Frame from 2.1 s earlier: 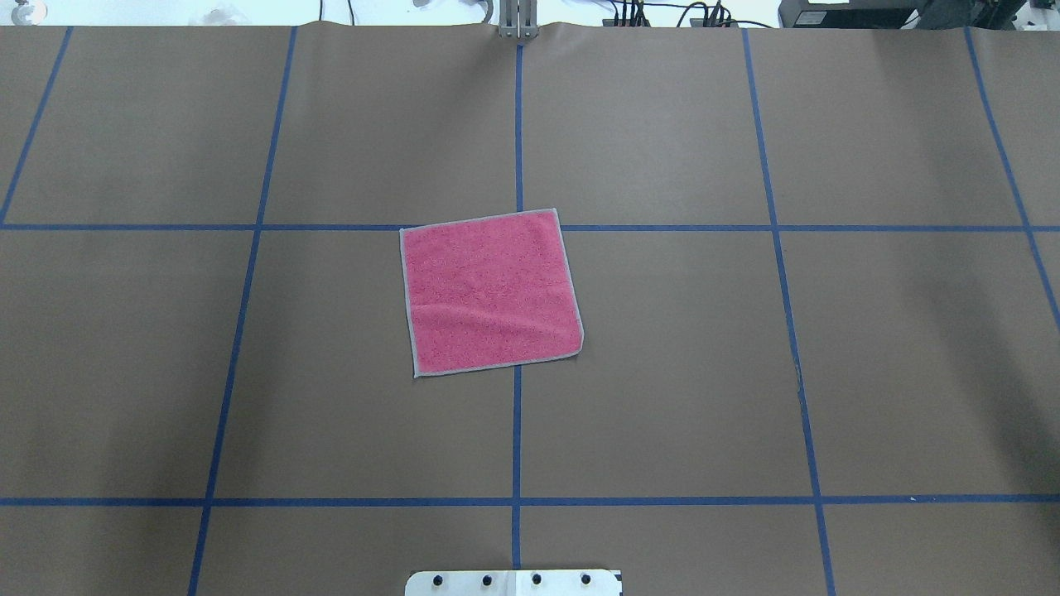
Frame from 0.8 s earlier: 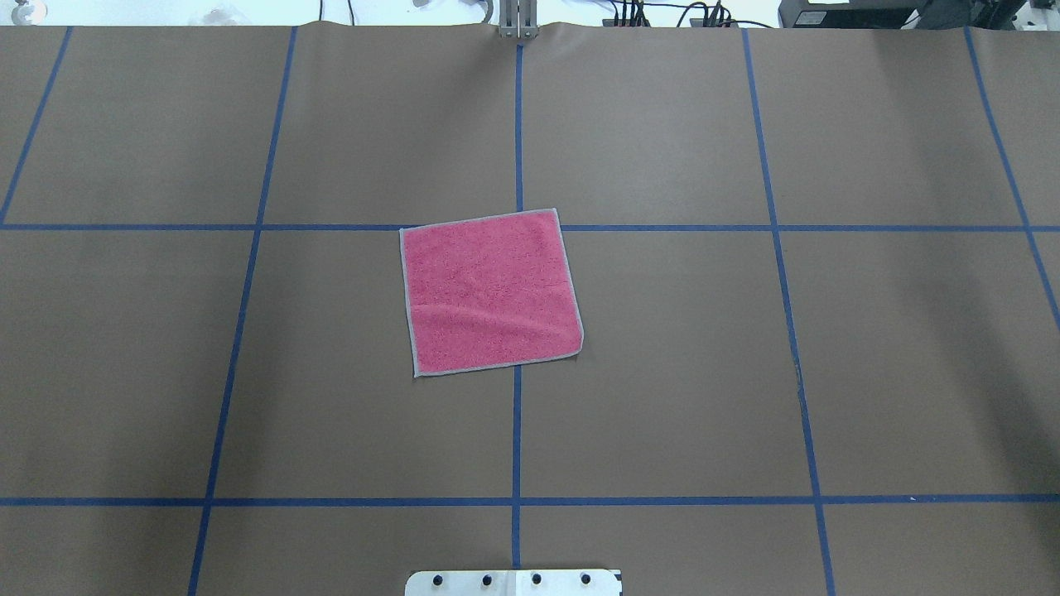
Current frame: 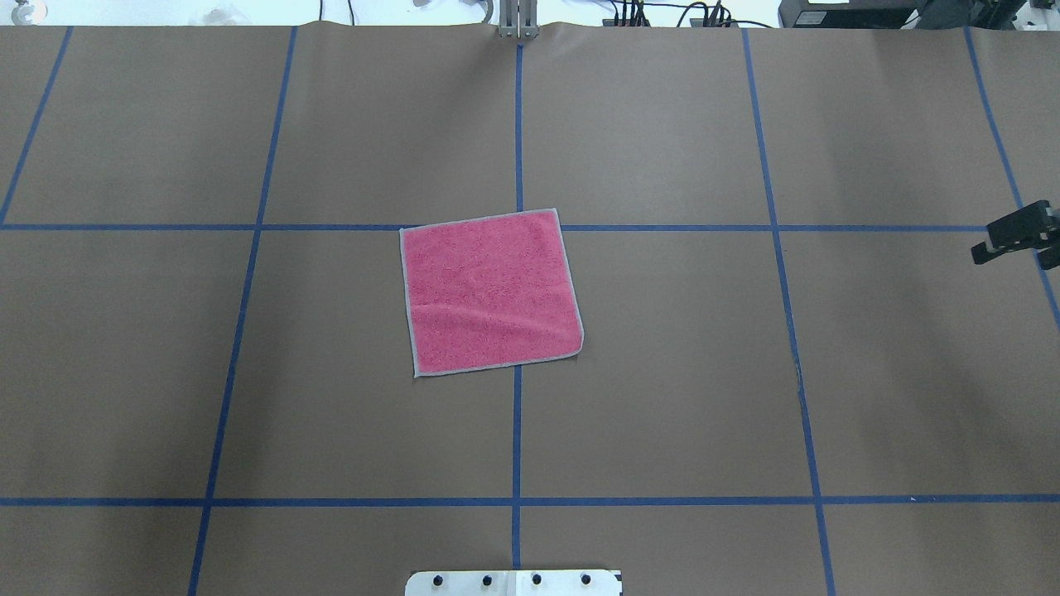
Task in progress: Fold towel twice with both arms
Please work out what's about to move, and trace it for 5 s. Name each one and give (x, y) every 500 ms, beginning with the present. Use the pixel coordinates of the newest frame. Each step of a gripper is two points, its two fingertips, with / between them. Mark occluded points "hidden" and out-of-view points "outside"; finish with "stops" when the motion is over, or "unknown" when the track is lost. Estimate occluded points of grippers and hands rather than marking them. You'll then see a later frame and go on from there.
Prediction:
robot's left gripper: outside outside outside outside outside outside outside outside outside outside outside/(43, 234)
robot's right gripper: (974, 258)/(1036, 263) (726, 275)/(787, 298) (582, 320)/(641, 349) (543, 323)/(591, 351) (549, 322)/(589, 347) (558, 331)/(589, 350) (564, 339)/(586, 352) (569, 342)/(582, 350) (573, 341)/(583, 347) (578, 342)/(582, 345) (587, 344)/(588, 345)

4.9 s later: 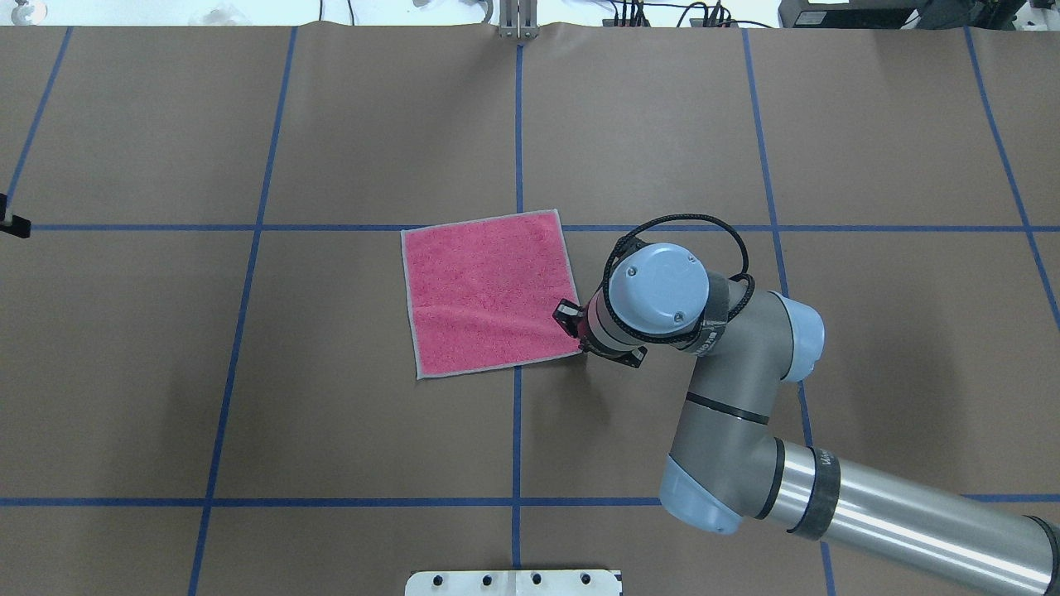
pink and grey towel: (492, 295) (502, 304) (514, 318) (517, 323) (519, 325) stops
robot's left gripper: outside/(26, 238) (114, 250)/(175, 227) (243, 274)/(301, 245) (357, 337)/(412, 303) (397, 377)/(446, 348) (414, 402)/(458, 377) (423, 410)/(461, 388) (427, 409)/(459, 391) (434, 406)/(462, 391) (439, 404)/(459, 392) (451, 397)/(451, 397)
robot's right gripper: (585, 344)/(585, 344) (599, 349)/(600, 349) (601, 377)/(601, 378) (601, 389)/(601, 389) (604, 391)/(604, 391) stops

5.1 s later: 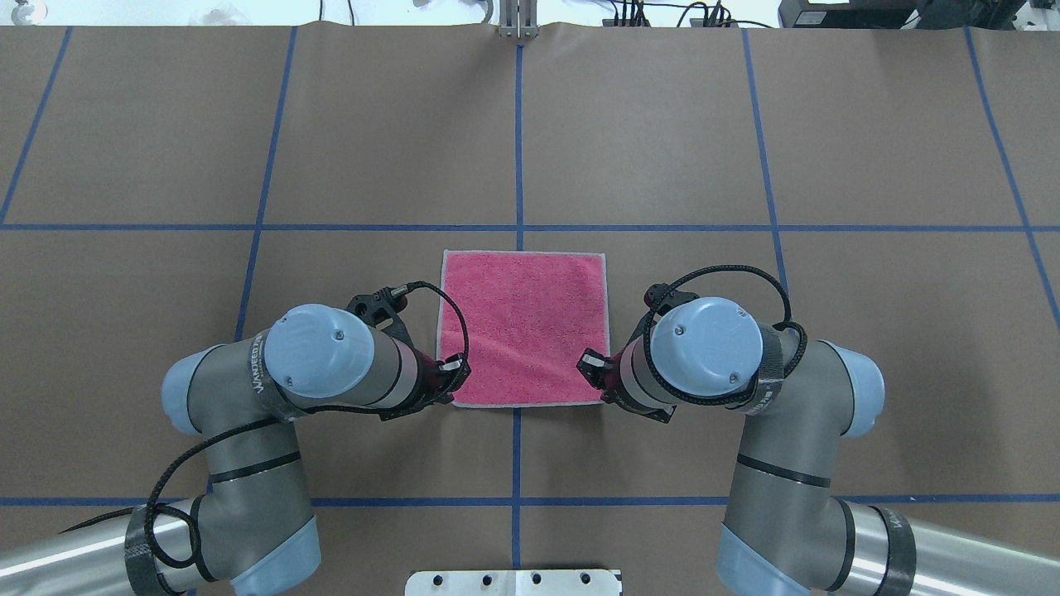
pink and grey towel: (525, 329) (526, 331) (526, 333) (527, 332) (527, 321) (527, 311) (527, 302) (526, 300) stops
robot's left gripper: (451, 397)/(451, 397) (454, 396)/(454, 396) (461, 398)/(461, 398) (465, 397)/(465, 397) (454, 358)/(454, 358) (456, 322)/(456, 322) (451, 297)/(451, 297) (451, 285)/(451, 285) stops
robot's right gripper: (608, 395)/(608, 395) (610, 394)/(611, 394) (614, 395)/(615, 395) (617, 390)/(617, 390) (615, 341)/(615, 341) (613, 312)/(614, 312) (610, 295)/(611, 296) (607, 286)/(608, 286) (608, 282)/(609, 282) (607, 279)/(607, 280) (601, 273)/(602, 273)

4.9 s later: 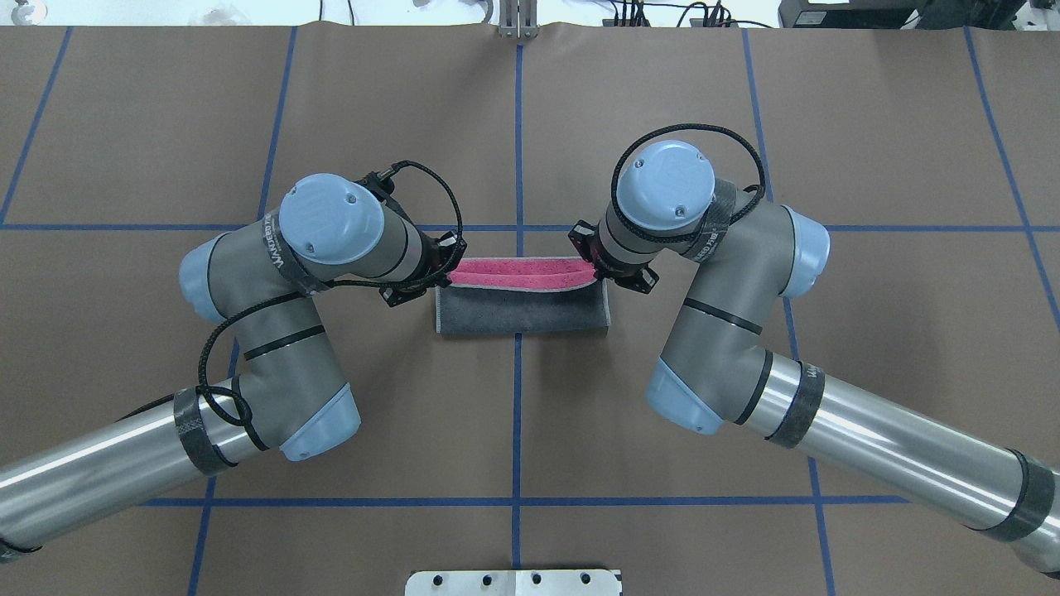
pink and grey towel: (522, 295) (521, 294) (521, 292) (520, 291) (520, 291) (520, 291) (520, 291) (519, 291) (523, 299) (541, 322) (545, 360)
robot's left gripper: (447, 281)/(447, 281) (447, 278)/(447, 278) (425, 272)/(454, 247) (419, 264)/(465, 225) stops
robot's right gripper: (601, 274)/(602, 274) (603, 269)/(604, 270) (587, 243)/(620, 267) (581, 243)/(628, 280) (587, 285)/(625, 324) (596, 300)/(619, 327) (597, 305)/(614, 326) (604, 316)/(605, 317) (599, 315)/(600, 315) (612, 360)/(613, 361) (596, 425)/(596, 425)

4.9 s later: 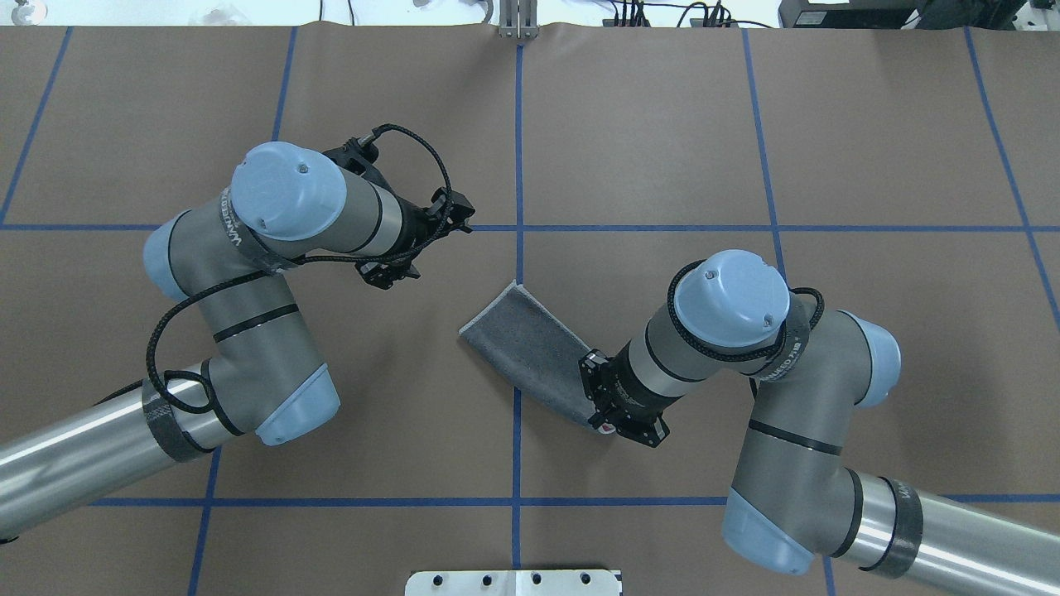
robot's left gripper: (419, 270)/(466, 229) (429, 287)/(477, 246) (436, 325)/(483, 286) (442, 349)/(485, 318) (454, 350)/(483, 330) (455, 352)/(482, 334) (459, 350)/(482, 334) (462, 347)/(483, 333) (468, 342)/(480, 334) (467, 338)/(477, 332) (459, 342)/(481, 328)
robot's right gripper: (597, 419)/(597, 420) (592, 419)/(607, 436) (604, 329)/(651, 379) (618, 306)/(666, 354) stops

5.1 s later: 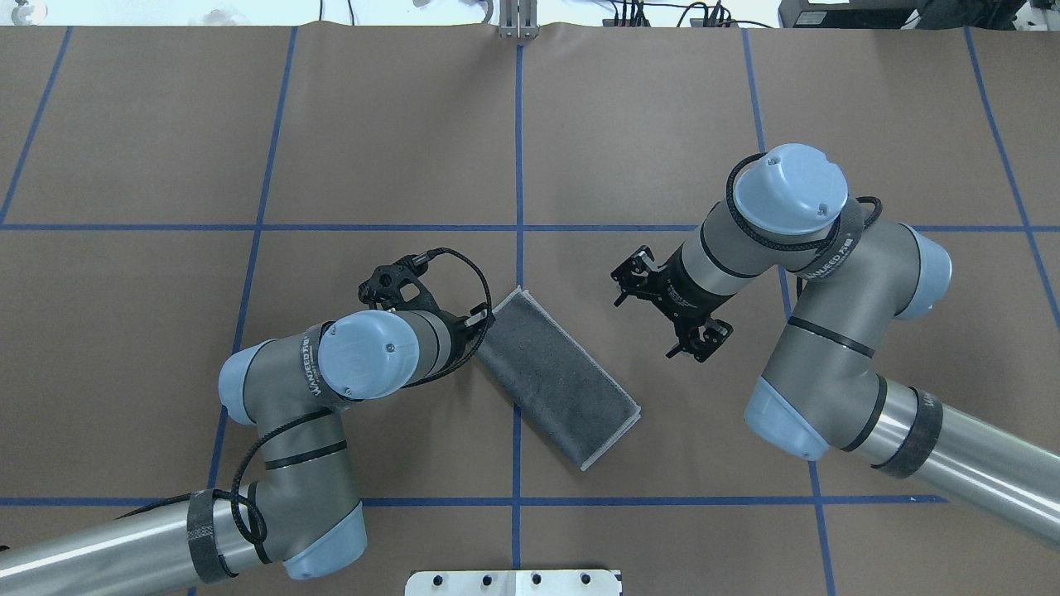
pink and grey towel: (552, 379) (551, 379) (549, 376) (545, 363) (542, 343) (537, 315) (537, 307) stops
robot's left gripper: (460, 341)/(480, 329) (464, 339)/(482, 329) (474, 326)/(474, 326) (478, 297)/(479, 296) (502, 256)/(502, 255) (514, 227)/(515, 227) (512, 222)/(533, 210) (480, 235)/(531, 205) (408, 266)/(459, 234) (377, 280)/(428, 244) (395, 313)/(444, 276)
robot's right gripper: (621, 305)/(669, 351) (622, 305)/(669, 351) (622, 305)/(669, 351) (623, 304)/(670, 350) (634, 283)/(680, 329) (639, 273)/(685, 319) (637, 271)/(683, 318) (615, 281)/(661, 326) (581, 301)/(623, 350) (568, 306)/(603, 361) (573, 292)/(604, 348)

